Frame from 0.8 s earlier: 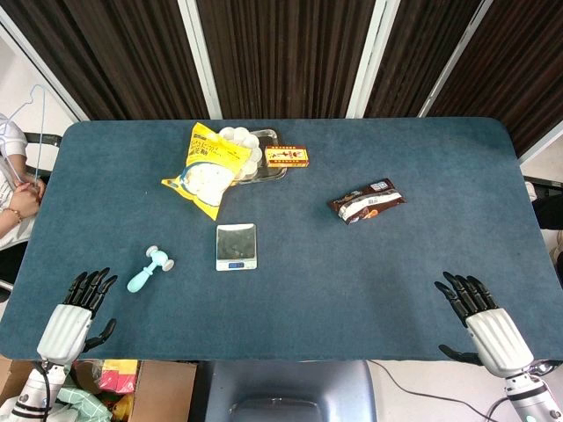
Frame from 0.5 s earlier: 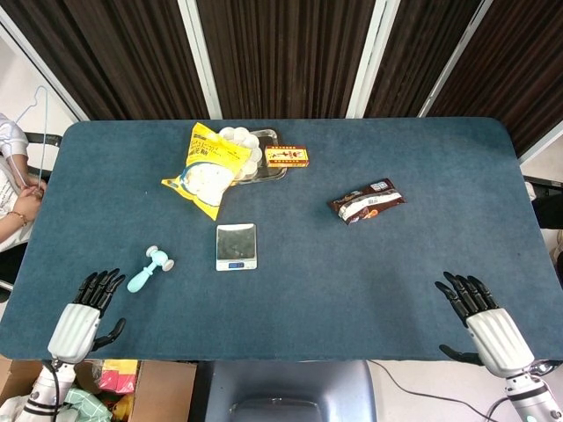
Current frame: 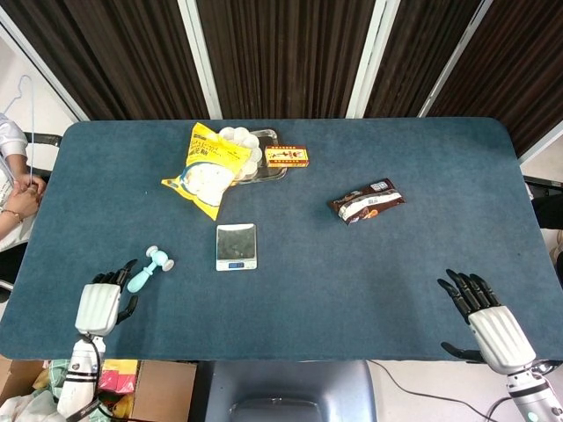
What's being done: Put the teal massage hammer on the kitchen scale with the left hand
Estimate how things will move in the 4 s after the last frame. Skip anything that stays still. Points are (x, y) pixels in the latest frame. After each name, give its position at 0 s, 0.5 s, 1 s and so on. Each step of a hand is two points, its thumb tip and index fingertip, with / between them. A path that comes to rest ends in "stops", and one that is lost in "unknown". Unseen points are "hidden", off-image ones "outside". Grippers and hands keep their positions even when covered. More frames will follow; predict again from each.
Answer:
teal massage hammer: (151, 267) (151, 267) (150, 266) (143, 255) (187, 237) (220, 229) (232, 233) (238, 237) (239, 239)
left robot hand: (136, 296)/(136, 259) (140, 291)/(138, 259) (140, 288)/(137, 264) (137, 277)/(132, 256) (180, 259)/(175, 237) (210, 251)/(206, 227) (221, 254)/(219, 229) (227, 256)/(226, 228) (227, 259)/(228, 226)
right robot hand: (442, 344)/(438, 280) (442, 343)/(440, 279) (442, 343)/(440, 279) (442, 343)/(439, 280) (442, 342)/(440, 278) (446, 340)/(444, 276) (450, 339)/(449, 275) stops

